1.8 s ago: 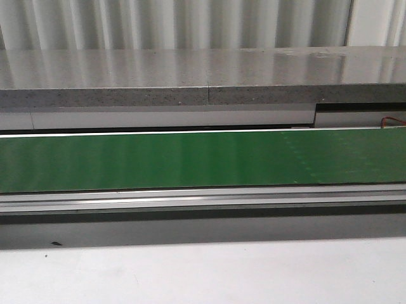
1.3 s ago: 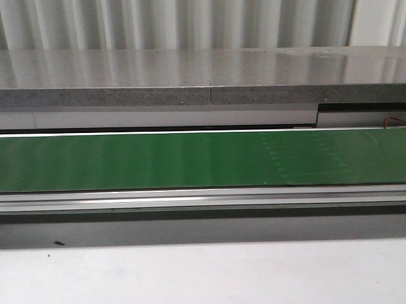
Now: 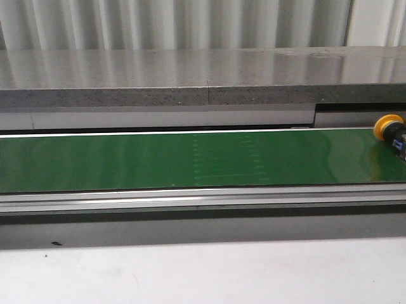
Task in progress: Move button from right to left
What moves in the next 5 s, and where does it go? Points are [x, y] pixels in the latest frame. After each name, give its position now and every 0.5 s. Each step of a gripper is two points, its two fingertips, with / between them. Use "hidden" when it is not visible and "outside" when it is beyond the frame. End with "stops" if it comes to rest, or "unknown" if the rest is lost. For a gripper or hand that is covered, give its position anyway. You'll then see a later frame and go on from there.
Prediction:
yellow push button with blue base: [400, 139] [373, 140] [346, 142] [319, 143] [290, 143] [261, 144] [232, 145] [204, 146] [174, 146] [144, 147] [116, 147]
robot's left gripper: outside outside outside outside outside outside outside outside/[34, 94] [85, 137]/[138, 125] [105, 154]/[158, 146] [94, 178]/[141, 176]

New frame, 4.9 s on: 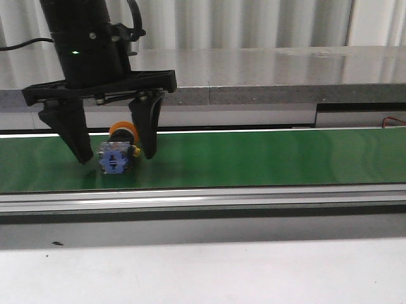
yellow push button with blue base: [119, 148] [108, 143] [38, 89] hidden hidden hidden hidden hidden hidden hidden hidden
robot's left gripper: [97, 175]/[148, 172] [97, 173]/[122, 174] [25, 117]/[50, 118] outside outside outside outside outside outside outside outside

